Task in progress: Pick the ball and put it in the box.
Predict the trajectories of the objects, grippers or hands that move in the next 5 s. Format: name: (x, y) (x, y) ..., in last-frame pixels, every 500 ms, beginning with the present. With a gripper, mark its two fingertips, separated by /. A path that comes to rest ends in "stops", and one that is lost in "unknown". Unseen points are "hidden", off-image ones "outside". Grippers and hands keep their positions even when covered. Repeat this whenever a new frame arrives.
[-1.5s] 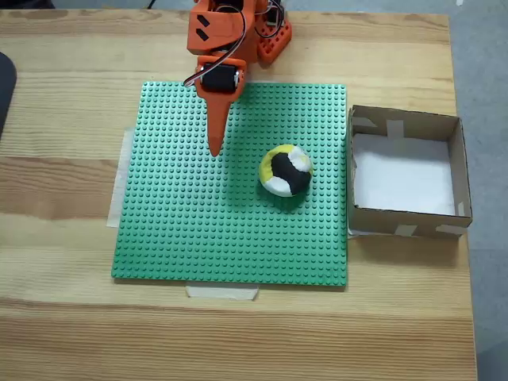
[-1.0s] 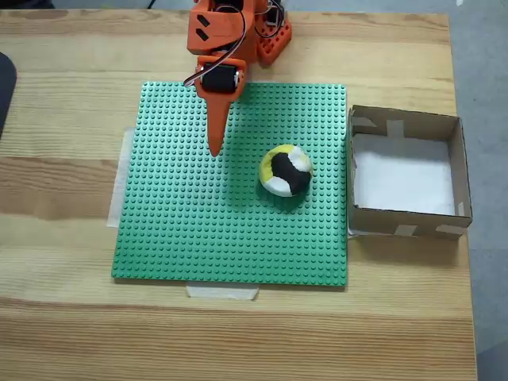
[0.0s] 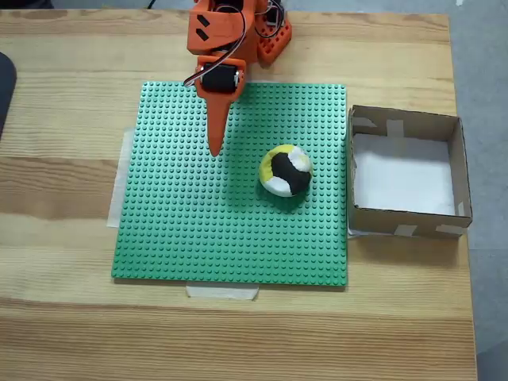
orange robot gripper: (214, 156)/(215, 153) (214, 156)/(215, 153) (214, 156)/(215, 153) (214, 156)/(215, 153) (214, 156)/(215, 153) (214, 156)/(215, 153) (214, 156)/(215, 154) (218, 156)/(218, 153) (227, 149)/(227, 147) (240, 143)/(240, 140) (269, 139)/(267, 136)

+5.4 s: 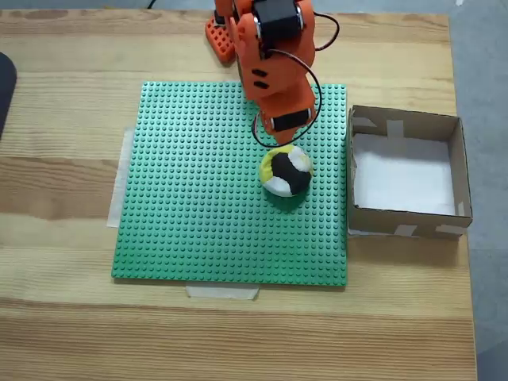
yellow, black and white ball: (286, 171) (286, 171) (286, 171) (286, 171) (286, 172) (286, 172) (286, 172) (285, 172) (284, 170) (284, 164) (295, 161)
orange robot gripper: (283, 144)/(279, 137) (292, 175)/(278, 143) (294, 188)/(278, 151) (294, 191)/(279, 157) (292, 190)/(279, 159) (290, 188)/(279, 160) (289, 184)/(279, 160) (286, 176)/(279, 160) (284, 171)/(279, 160) (284, 164)/(279, 153) (295, 161)/(289, 151)

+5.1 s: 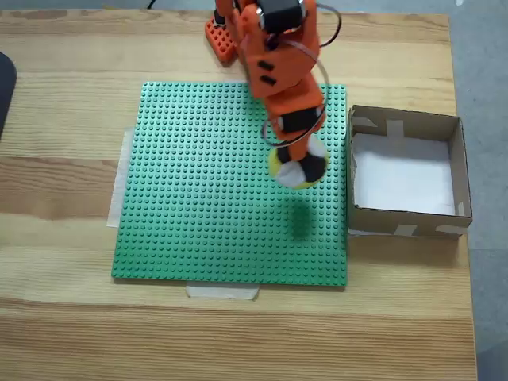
yellow, black and white ball: (298, 161) (344, 143) (396, 117) (418, 114) (418, 134) (410, 149) (402, 164) (398, 170) stops
orange robot gripper: (298, 160)/(291, 151) (342, 141)/(333, 133) (394, 114)/(383, 109) (416, 112)/(405, 107) (419, 131)/(407, 124) (421, 138)/(406, 129) (423, 144)/(406, 134) (388, 139)/(374, 131) (328, 126)/(321, 122) (285, 122)/(283, 119) (266, 130)/(265, 128)

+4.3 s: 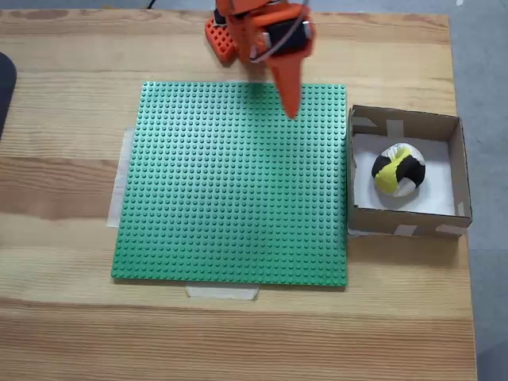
orange robot gripper: (292, 118)/(290, 116) (274, 126)/(272, 124) (255, 135)/(254, 133) (237, 143)/(237, 141) (237, 146)/(237, 144) (234, 152)/(234, 150) stops

